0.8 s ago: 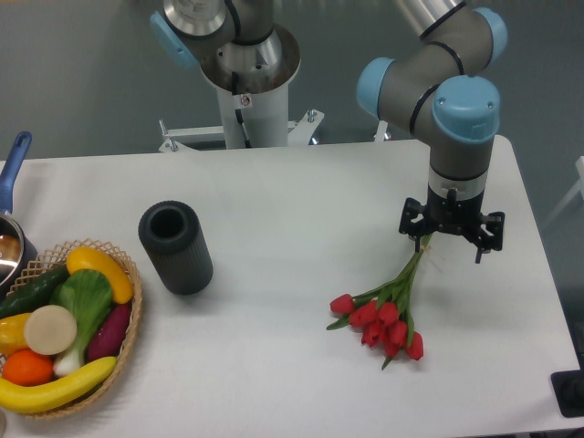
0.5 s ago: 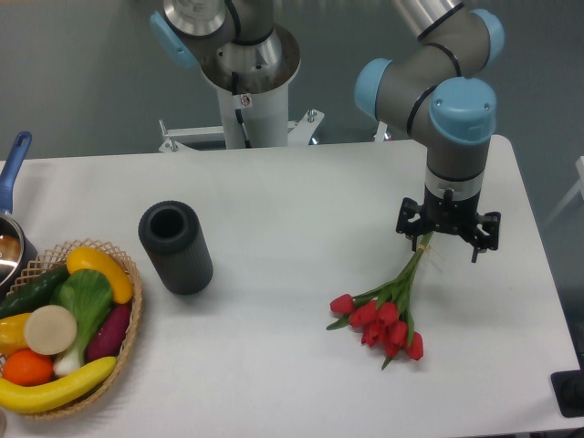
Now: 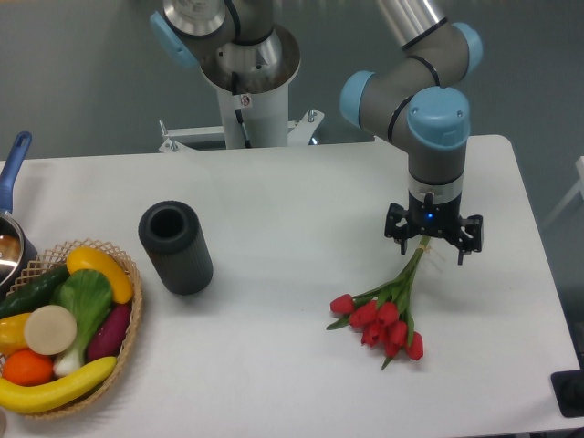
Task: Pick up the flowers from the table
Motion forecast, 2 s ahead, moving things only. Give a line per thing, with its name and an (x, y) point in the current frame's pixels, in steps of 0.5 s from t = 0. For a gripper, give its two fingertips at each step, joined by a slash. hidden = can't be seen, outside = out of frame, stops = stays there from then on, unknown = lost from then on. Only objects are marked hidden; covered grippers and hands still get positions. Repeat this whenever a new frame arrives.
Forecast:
robot gripper: (402, 254)/(460, 265) (389, 256)/(442, 271) (381, 261)/(426, 277) (390, 264)/(416, 274) (402, 262)/(412, 266)

